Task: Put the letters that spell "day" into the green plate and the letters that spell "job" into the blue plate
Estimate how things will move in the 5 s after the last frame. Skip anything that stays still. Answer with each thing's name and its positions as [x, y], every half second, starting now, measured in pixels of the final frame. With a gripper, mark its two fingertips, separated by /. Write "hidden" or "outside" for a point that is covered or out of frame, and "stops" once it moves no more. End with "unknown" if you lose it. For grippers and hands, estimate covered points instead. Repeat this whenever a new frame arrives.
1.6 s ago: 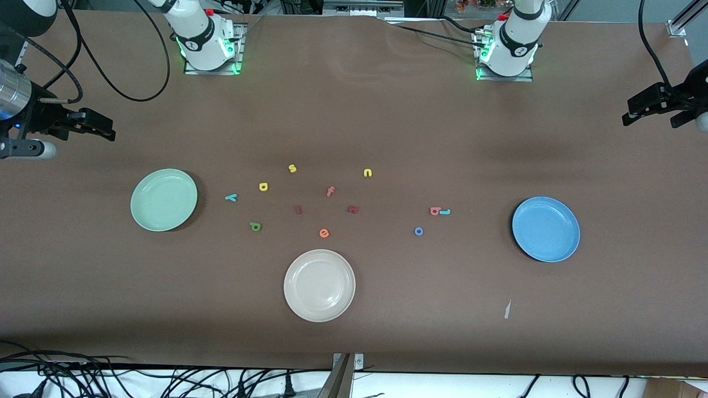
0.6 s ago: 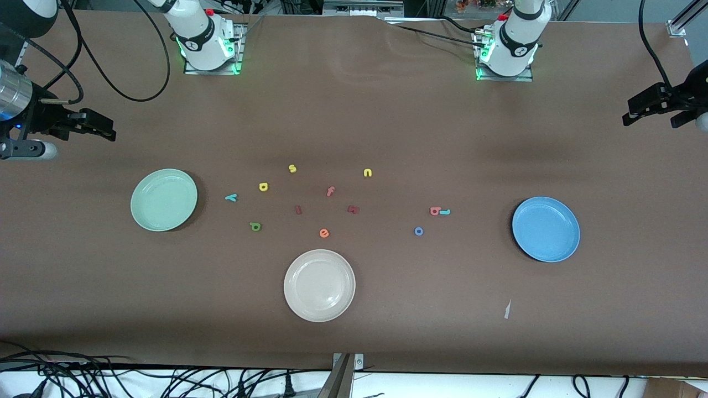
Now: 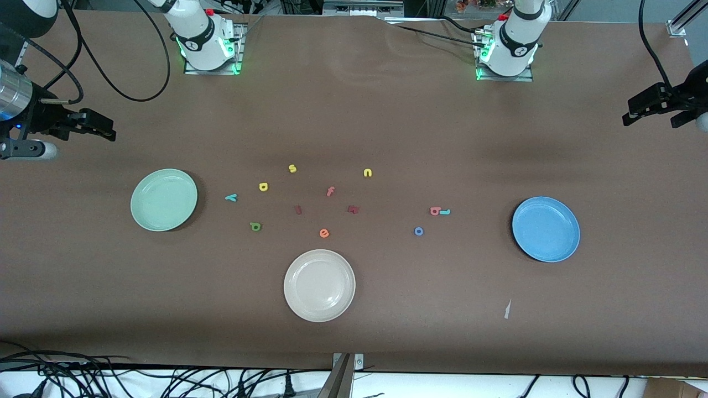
robot's left gripper: [626, 120]/[673, 120] [626, 120]/[673, 120] [626, 120]/[673, 120] [625, 121]/[672, 122] [621, 125]/[667, 125] [621, 124]/[666, 124] [606, 137]/[648, 137] [571, 152]/[611, 155] [528, 168]/[566, 170] [480, 180]/[513, 186] [450, 188]/[480, 196]
robot's right gripper: [70, 137]/[113, 137] [70, 137]/[113, 137] [70, 137]/[113, 137] [70, 137]/[113, 137] [70, 137]/[113, 137] [70, 137]/[113, 137] [70, 137]/[113, 137] [70, 137]/[113, 137] [71, 137]/[113, 137] [101, 149]/[141, 148] [169, 170]/[205, 168]

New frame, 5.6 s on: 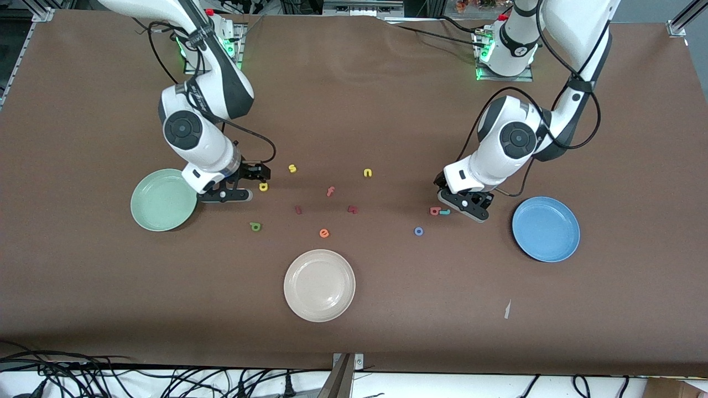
yellow letter d: [263, 187] hidden [263, 187] [263, 187] [263, 187] [263, 187] [262, 188] hidden hidden [180, 214] hidden
robot's left gripper: [442, 188]/[470, 203] [439, 193]/[462, 212] [447, 191]/[467, 212] [438, 193]/[456, 214] [443, 201]/[457, 218] [453, 210]/[456, 215] [455, 211]/[458, 216] [488, 206]/[493, 211] [532, 208]/[536, 213] [532, 205]/[540, 216] [506, 205]/[516, 217]
robot's right gripper: [232, 181]/[263, 180] [244, 192]/[272, 191] [250, 189]/[275, 189] [254, 189]/[273, 188] [259, 189]/[269, 189] [260, 189]/[268, 189] [248, 190]/[257, 190] [194, 196]/[203, 195] [167, 202]/[177, 201] [176, 206]/[204, 203] [204, 201]/[234, 201]

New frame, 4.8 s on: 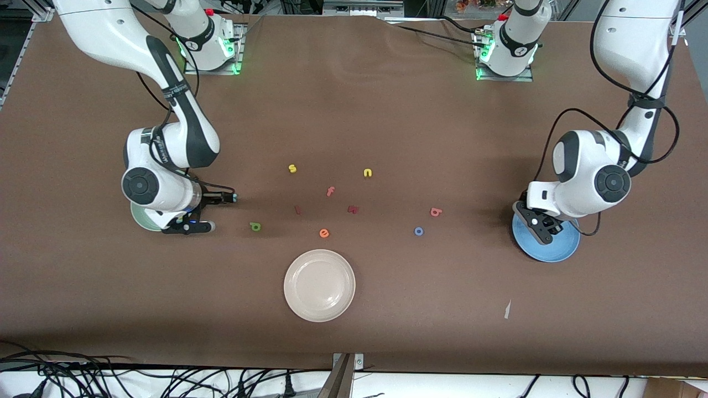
teal letter y: [231, 198] hidden hidden hidden hidden hidden hidden hidden [175, 200] hidden hidden
red letter b: [435, 211] [435, 211] hidden hidden hidden hidden hidden hidden hidden hidden [537, 226]
robot's left gripper: [526, 206]/[535, 218] [461, 199]/[473, 210] [428, 197]/[443, 210] [432, 201]/[443, 210] [434, 202]/[443, 211] [439, 207]/[442, 209] [465, 215]/[467, 217] [518, 218]/[520, 220] [521, 213]/[529, 221] [501, 211]/[513, 222] [432, 204]/[445, 214]
robot's right gripper: [196, 202]/[226, 201] [213, 200]/[241, 200] [218, 199]/[241, 199] [221, 201]/[239, 200] [224, 201]/[236, 201] [225, 201]/[235, 201] [217, 198]/[228, 198] [171, 200]/[182, 198] [163, 201]/[186, 198] [190, 204]/[220, 203] [222, 215]/[251, 215]

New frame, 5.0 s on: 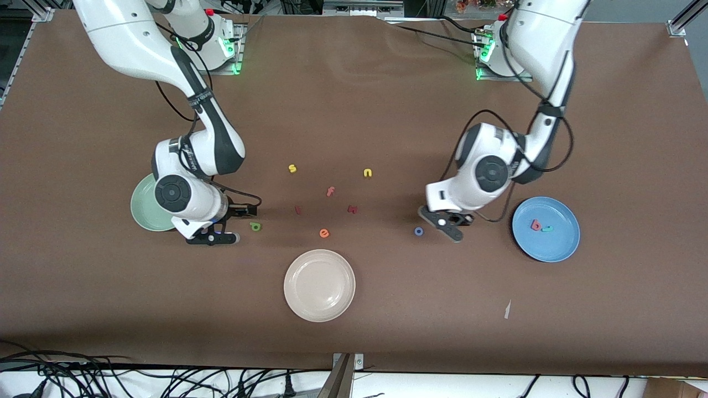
green letter a: [256, 227] [256, 227] [256, 227] [256, 227] [256, 227] [256, 227] hidden [177, 204] [176, 207] hidden [175, 208]
blue letter o: [418, 231] hidden hidden hidden hidden hidden hidden hidden [527, 228] stops
robot's left gripper: [435, 204]/[448, 214] [418, 213]/[431, 222] [418, 219]/[431, 228] [418, 221]/[430, 228] [417, 222]/[429, 229] [419, 224]/[426, 229] [443, 230]/[451, 234] [512, 218]/[520, 223] [520, 210]/[535, 220] [530, 193]/[558, 210] [564, 151]/[600, 170]
robot's right gripper: [220, 214]/[250, 214] [233, 223]/[262, 222] [241, 225]/[265, 224] [247, 226]/[261, 226] [249, 227]/[260, 226] [243, 223]/[253, 222] [189, 208]/[201, 206] [162, 202]/[176, 200] [152, 204]/[183, 198] [158, 189]/[192, 184] [133, 173]/[172, 164]

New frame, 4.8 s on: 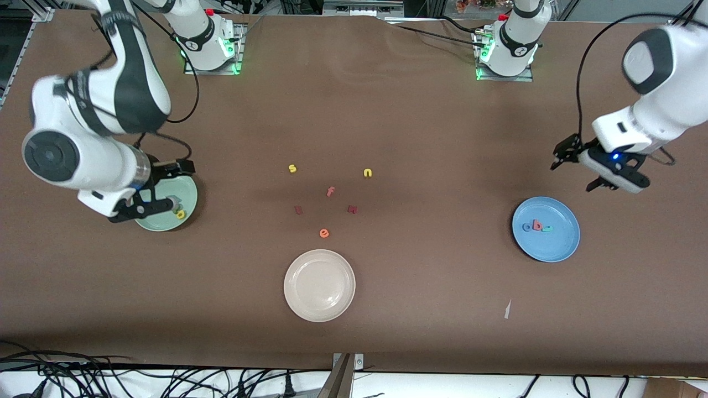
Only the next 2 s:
robot's left gripper: [555, 167]/[588, 186] [576, 112]/[618, 130] [604, 80]/[652, 93] [607, 105]/[655, 116] [603, 107]/[652, 116]
robot's right gripper: [152, 181]/[188, 173] [89, 146]/[134, 140] [75, 136]/[119, 132] [60, 134]/[104, 131] [62, 135]/[107, 132]

